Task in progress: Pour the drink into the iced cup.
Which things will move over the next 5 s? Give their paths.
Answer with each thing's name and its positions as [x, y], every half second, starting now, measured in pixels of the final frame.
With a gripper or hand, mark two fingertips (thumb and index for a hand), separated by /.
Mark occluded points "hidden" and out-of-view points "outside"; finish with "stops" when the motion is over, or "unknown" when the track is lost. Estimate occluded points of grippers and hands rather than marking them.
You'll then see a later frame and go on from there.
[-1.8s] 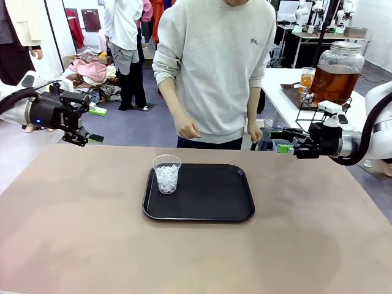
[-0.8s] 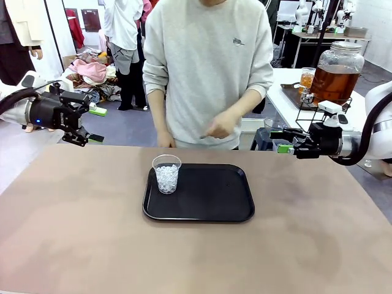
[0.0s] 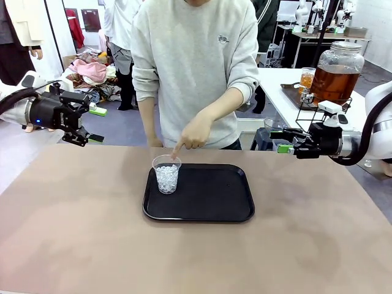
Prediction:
robot's left gripper: [105, 114]/[103, 139] [105, 114]/[103, 139] [108, 113]/[109, 128] [110, 123]/[114, 129] [111, 123]/[114, 128] [114, 144]/[119, 133] [120, 154]/[125, 141] [119, 154]/[124, 140] [125, 161]/[129, 146] [137, 171]/[140, 155] [141, 176]/[143, 160]

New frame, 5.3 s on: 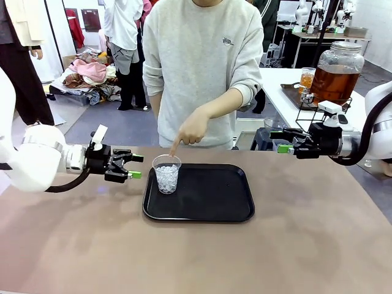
hand on the right: [178, 142]/[170, 157] [178, 141]/[171, 156] [180, 141]/[172, 156] [180, 142]/[172, 157] [194, 128]/[194, 133] [217, 130]/[220, 135] [226, 136]/[229, 140] [231, 141]/[234, 145] [235, 146]/[239, 149] stops
robot's left gripper: [141, 176]/[143, 160] [144, 179]/[147, 163] [149, 182]/[152, 166] [155, 182]/[157, 167] [160, 181]/[162, 166] [163, 182]/[165, 167] [167, 185]/[170, 169] [170, 186]/[174, 171] [172, 187]/[175, 172] [174, 187]/[177, 173] [176, 184]/[179, 171]

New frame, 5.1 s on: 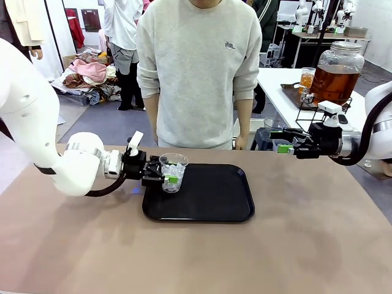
clear plastic cup with ice: [173, 173] [183, 143] [186, 126] [187, 129] [187, 129] [187, 129] [187, 129] [188, 128] [188, 127] stops
hand on the left: outside outside [161, 139]/[158, 143] [181, 116]/[176, 122] [202, 93]/[191, 100] [201, 105]/[186, 112] [201, 118]/[182, 124] [201, 116]/[182, 123] [202, 115]/[183, 122] stops
hand on the right: [236, 146]/[239, 150] [236, 146]/[240, 150] [237, 146]/[241, 150] [237, 146]/[240, 150] [236, 146]/[239, 150] [236, 145]/[239, 149] [236, 144]/[239, 148] [240, 145]/[244, 148] [244, 146]/[248, 149] [246, 146]/[250, 149] [242, 146]/[246, 149]
robot's left gripper: [178, 180]/[180, 167] [189, 146]/[189, 134] [193, 132]/[192, 119] [193, 134]/[192, 122] [193, 134]/[192, 122] [193, 134]/[192, 122] [193, 134]/[192, 122] [193, 134]/[192, 122] [192, 134]/[192, 122] [187, 135]/[187, 121] [159, 146]/[161, 131]

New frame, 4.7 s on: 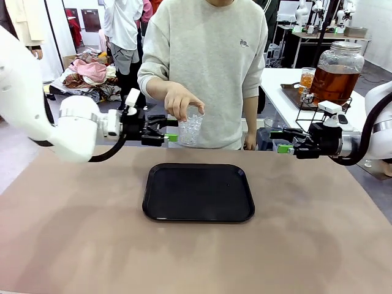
clear plastic cup with ice: [190, 125] [189, 125] [187, 127] [188, 128] [210, 124] [241, 118] [269, 113] [292, 111] [296, 112] stops
hand on the left: [203, 113]/[185, 120] [201, 114]/[184, 121] [199, 115]/[182, 123] [199, 116]/[183, 124] [218, 113]/[210, 119] [251, 105]/[249, 109] [284, 95]/[285, 97] [307, 88]/[310, 87] [307, 89]/[311, 86] [311, 89]/[314, 85] [312, 89]/[316, 86]
hand on the right: [245, 146]/[249, 149] [241, 146]/[244, 149] [237, 145]/[240, 149] [237, 145]/[240, 149] [246, 139]/[250, 143] [260, 128]/[264, 129] [274, 117]/[278, 113] [287, 111]/[292, 103] [290, 112]/[303, 103] stops
robot's left gripper: [179, 137]/[180, 123] [145, 152]/[148, 137] [127, 157]/[131, 141] stops

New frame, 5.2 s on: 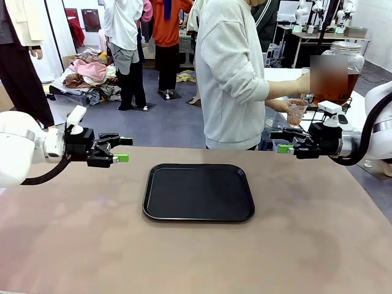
clear plastic cup with ice: [296, 113] [296, 113] [296, 113] [296, 113] [295, 112] [291, 110] [285, 97] [302, 88] [308, 90] stops
hand on the left: [313, 89]/[317, 86] [313, 89]/[317, 86] [313, 89]/[317, 86] [313, 89]/[317, 86] [309, 89]/[313, 85] [307, 89]/[310, 83] [299, 92]/[296, 90] [277, 106]/[276, 111] [269, 109]/[269, 115] [270, 107]/[269, 113] [274, 105]/[273, 111]
hand on the right: [290, 113]/[304, 103] [290, 113]/[304, 103] [290, 113]/[303, 103] [290, 113]/[303, 103] [289, 112]/[301, 103] [285, 109]/[296, 101] [279, 98]/[290, 90] [299, 90]/[307, 82] [304, 91]/[311, 85] [296, 91]/[298, 86] [285, 92]/[285, 87]

